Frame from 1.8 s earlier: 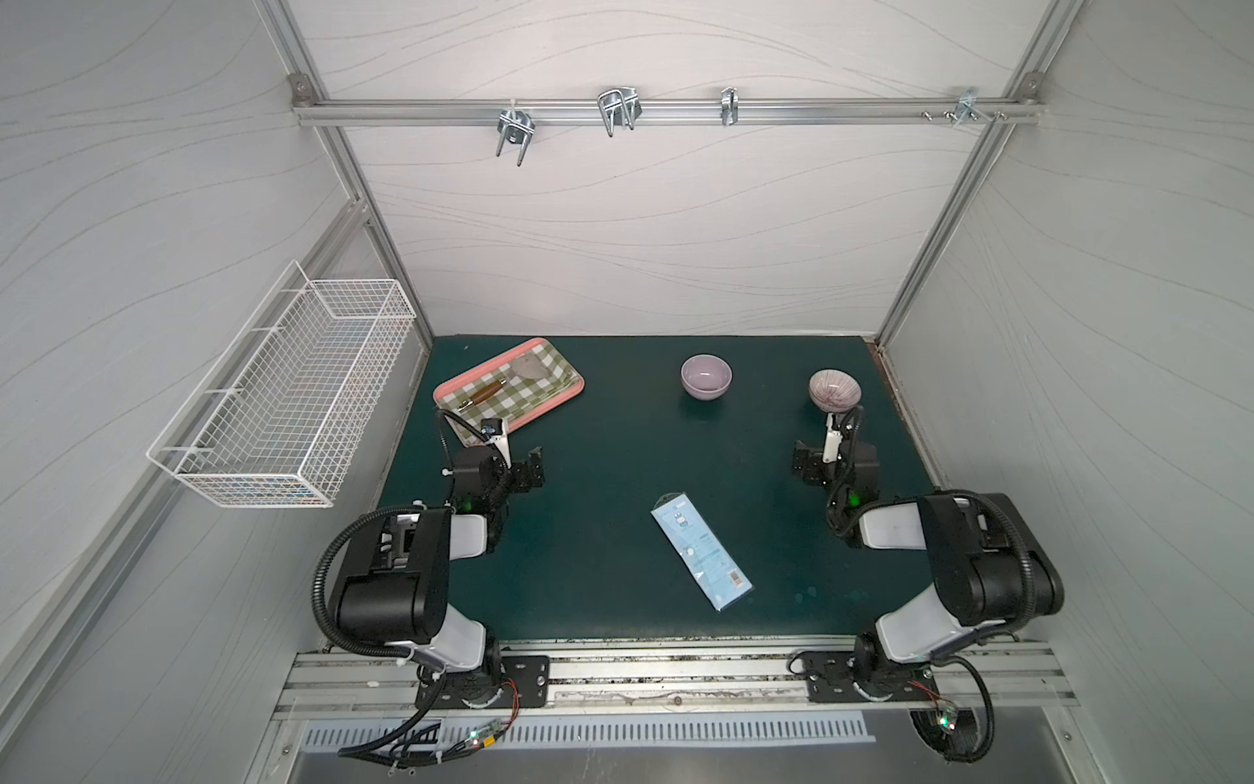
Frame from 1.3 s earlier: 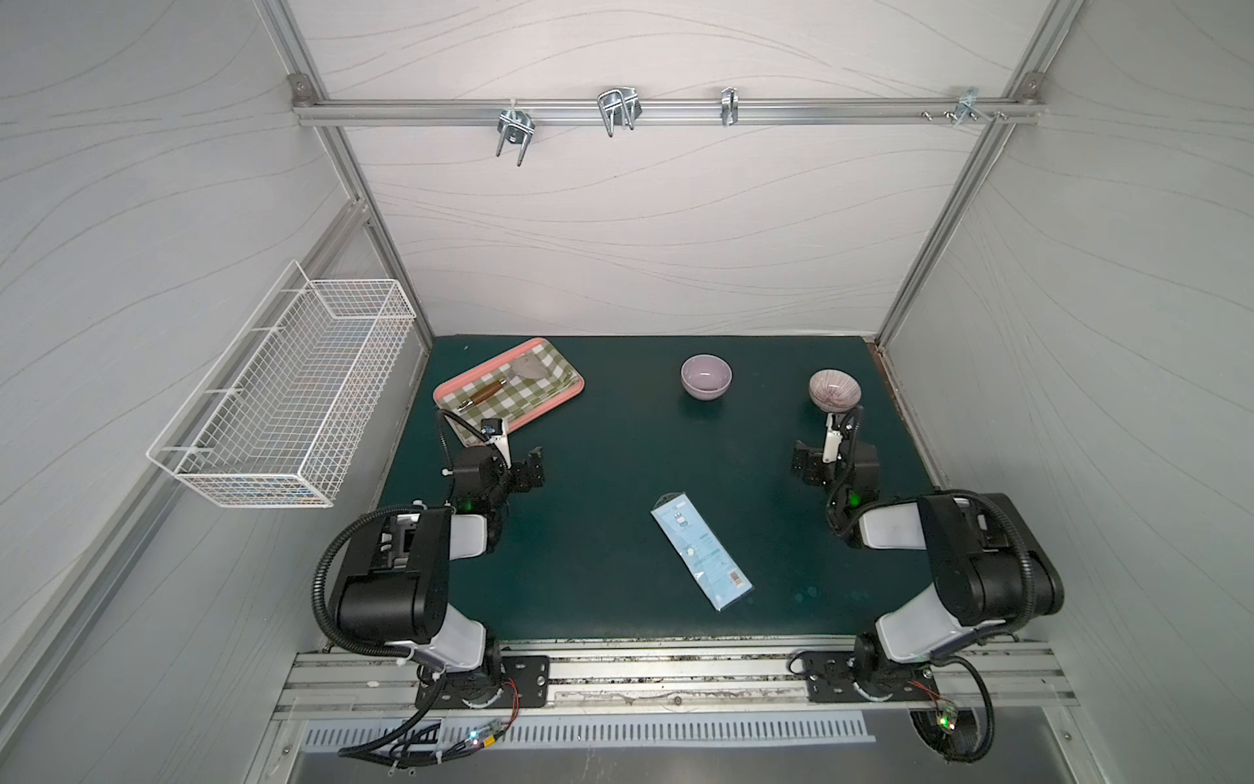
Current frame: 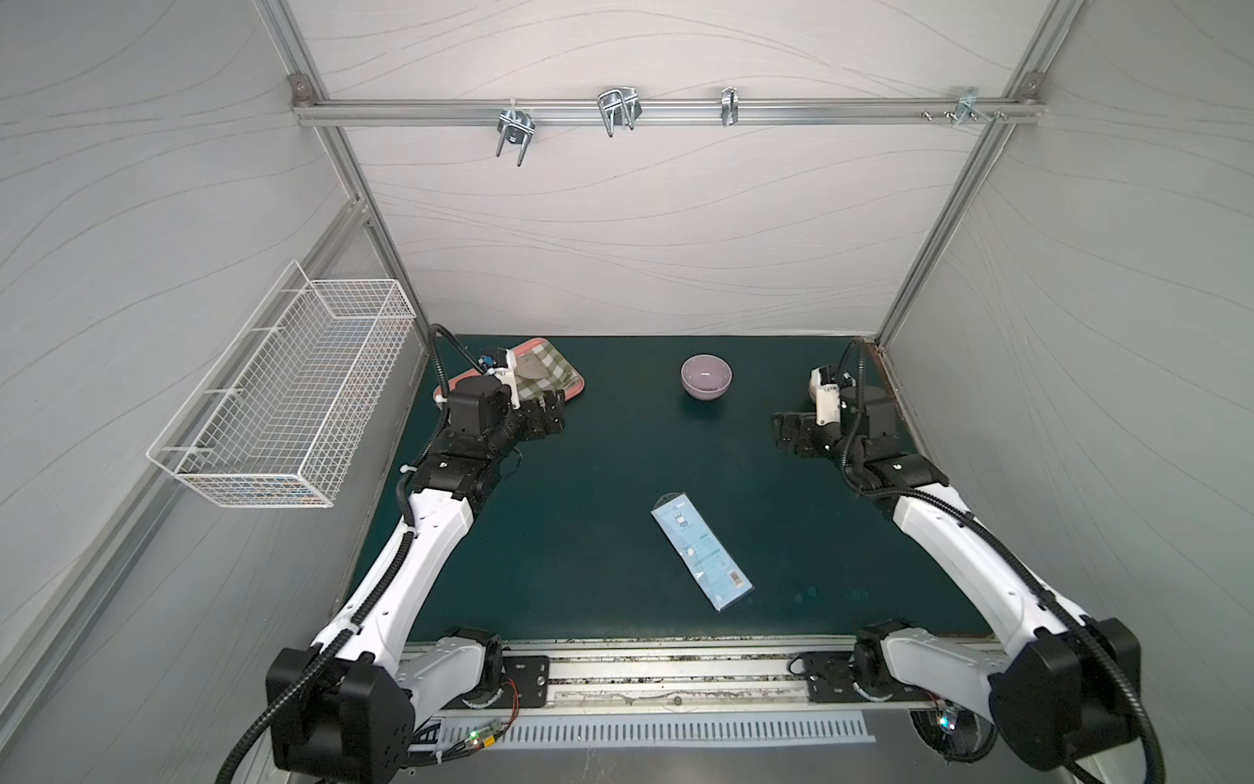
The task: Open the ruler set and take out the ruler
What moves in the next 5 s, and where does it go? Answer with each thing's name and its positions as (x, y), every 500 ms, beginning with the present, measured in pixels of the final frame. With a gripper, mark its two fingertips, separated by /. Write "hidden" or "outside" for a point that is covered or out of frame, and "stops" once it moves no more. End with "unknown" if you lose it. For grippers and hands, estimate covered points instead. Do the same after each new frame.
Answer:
light blue ruler set pouch: (701, 551) (701, 551) (701, 551) (703, 551) (705, 551) (705, 551) (705, 551) (699, 549) (690, 545) (685, 538) (663, 513)
clear triangle ruler: (698, 545) (698, 545) (698, 545) (699, 545) (703, 545) (703, 545) (703, 545) (698, 543) (690, 539) (685, 532) (663, 507)
left gripper: (560, 394)/(560, 425) (594, 445)/(593, 474) (628, 496)/(626, 523) (654, 509)/(652, 533) (672, 516)/(667, 532) (677, 520)/(672, 530) (678, 521)/(674, 529) (682, 521)/(678, 529) (680, 523)/(676, 529) (675, 517)/(671, 525) (662, 488)/(658, 495)
right gripper: (774, 416)/(776, 443) (763, 456)/(764, 479) (753, 497)/(753, 516) (747, 507)/(747, 523) (743, 514)/(743, 528) (744, 528)/(743, 540) (743, 537)/(741, 549) (723, 533)/(721, 547) (713, 527)/(711, 541) (712, 524)/(710, 537) (711, 505)/(712, 519)

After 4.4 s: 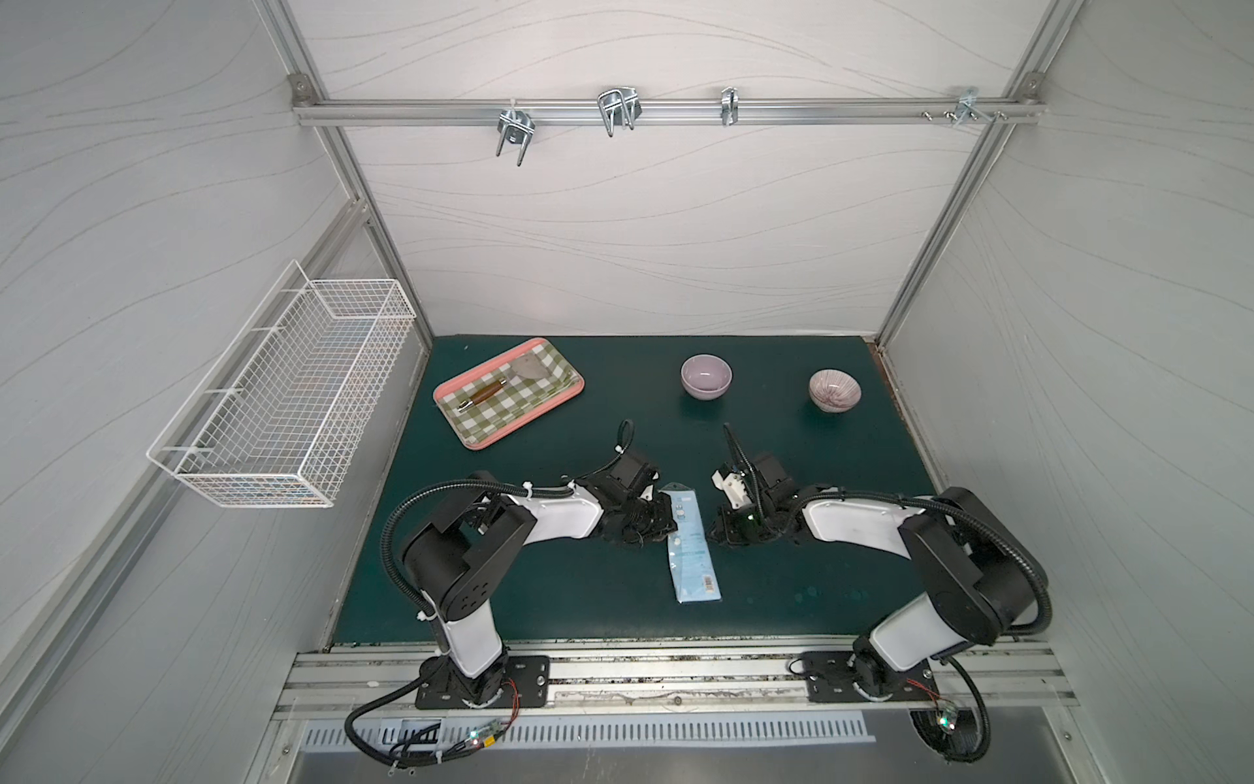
light blue ruler set pouch: (690, 543) (666, 519) (651, 486) (665, 469) (670, 461) (671, 458) (674, 446) (679, 430) stops
clear triangle ruler: (690, 537) (666, 514) (652, 480) (666, 463) (672, 456) (673, 452) (676, 440) (681, 424) stops
left gripper: (678, 523)/(674, 531) (664, 494)/(660, 502) (651, 463)/(649, 470) (663, 447)/(660, 454) (668, 440)/(664, 446) (669, 438)/(665, 444) (655, 436)/(650, 451) (654, 443)/(647, 463) (660, 445)/(655, 463) (668, 445)/(662, 461) (672, 445)/(666, 459)
right gripper: (711, 527)/(709, 541) (715, 510)/(715, 523) (696, 488)/(698, 500) (679, 463)/(685, 473) (673, 448)/(680, 457) (675, 441)/(680, 448) (679, 430)/(683, 436) (683, 414)/(687, 420) stops

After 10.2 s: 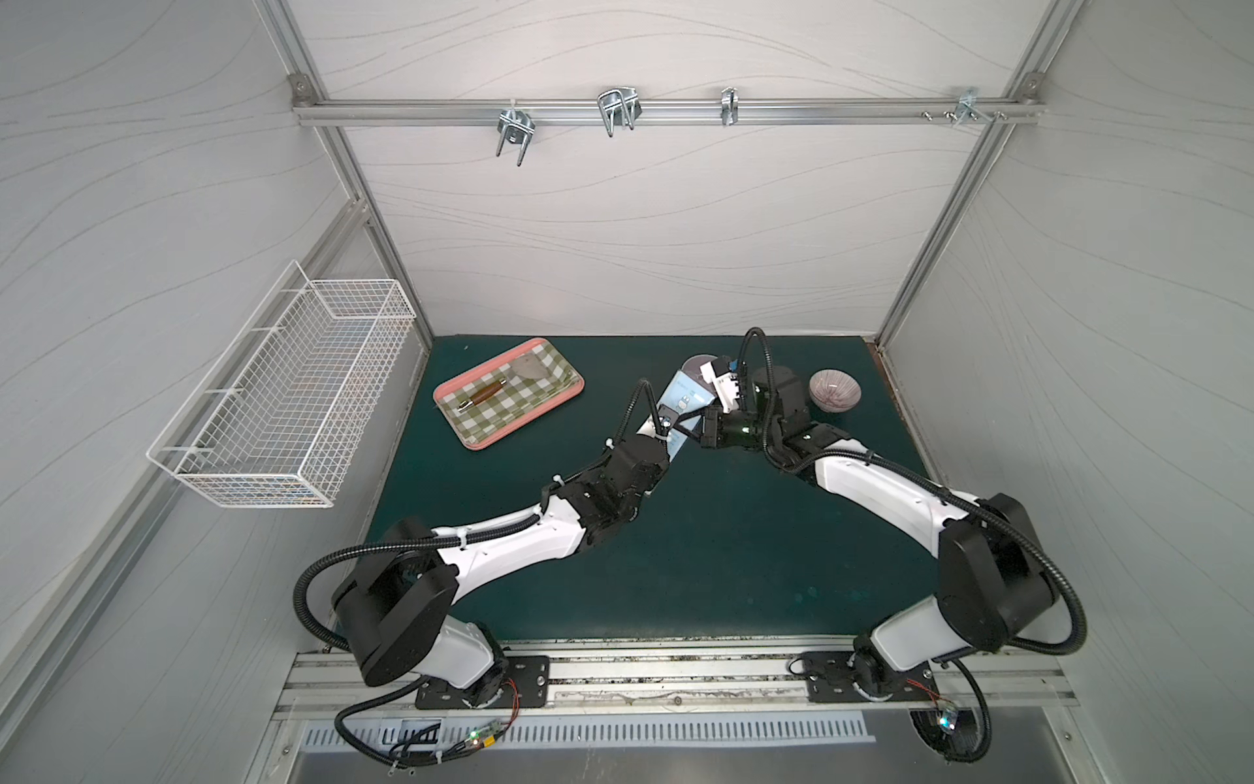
light blue ruler set pouch: (672, 429) (672, 433) (664, 435) (657, 437) (648, 434) stops
clear triangle ruler: (676, 423) (676, 427) (668, 430) (661, 433) (651, 428) stops
left gripper: (666, 449)/(660, 459) (656, 455)/(652, 465) (647, 451)/(643, 462) (637, 447)/(634, 459) (634, 444)/(631, 454) (635, 437)/(633, 447) (635, 439)/(633, 447) stops
right gripper: (672, 417)/(676, 423) (674, 421)/(678, 427) (677, 422)/(681, 429) (680, 423)/(684, 431) (678, 427)/(681, 433) (662, 419)/(664, 427) (641, 416)/(643, 422) (636, 421)/(638, 427) (648, 430)/(651, 436) stops

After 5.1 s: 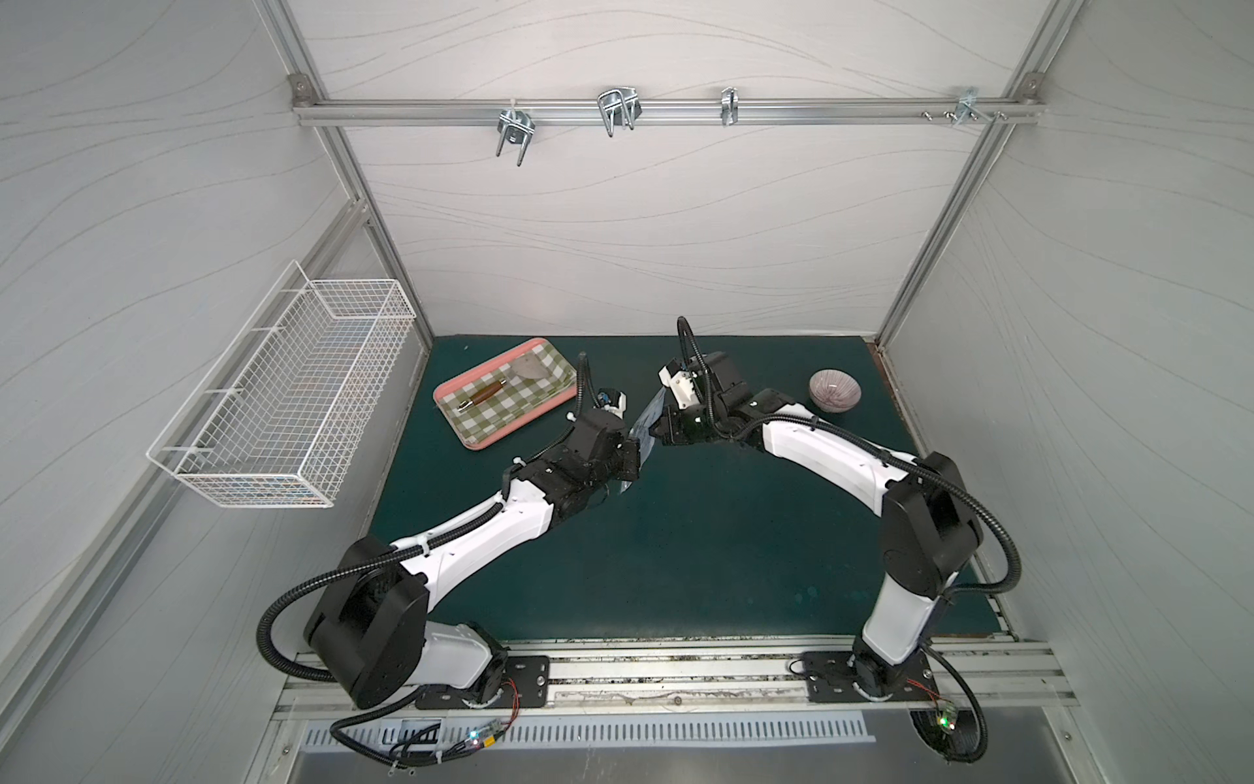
clear triangle ruler: (643, 427) (643, 425) (641, 427) (641, 427) (642, 426) (647, 423) (657, 419) (672, 418) (691, 438) (702, 461) (703, 478)
right gripper: (649, 429)/(651, 435) (643, 421)/(645, 429) (640, 430)/(644, 438) (639, 431)/(643, 439) (641, 431)/(644, 438) (650, 426)/(652, 432) (665, 416)/(667, 422) (683, 407)/(685, 413) (703, 425)/(705, 430) (712, 445)/(714, 449) (711, 461)/(713, 465)

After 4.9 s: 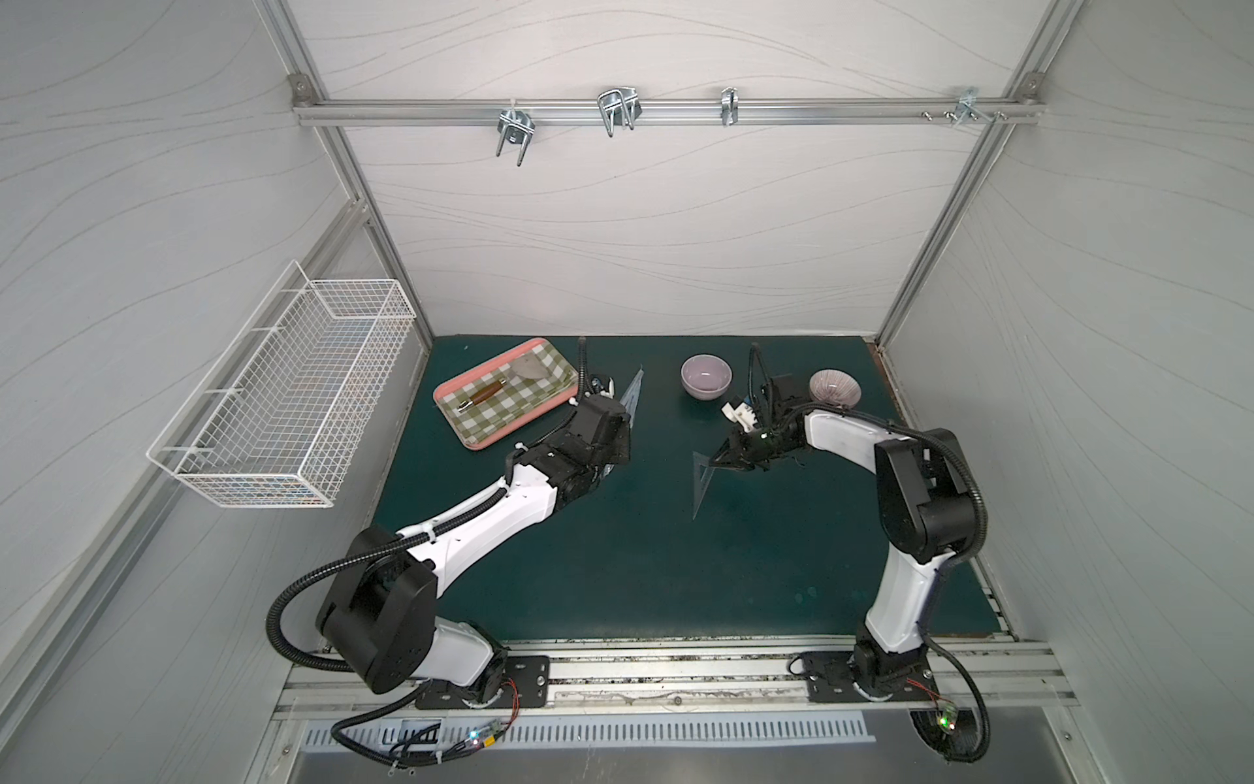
right gripper: (711, 459)/(713, 463) (711, 466)/(713, 470) (717, 465)/(721, 474) (694, 429)/(696, 437) (651, 410)/(652, 416) (635, 411)/(637, 417) (639, 419)/(641, 425) (647, 425)/(649, 431) stops

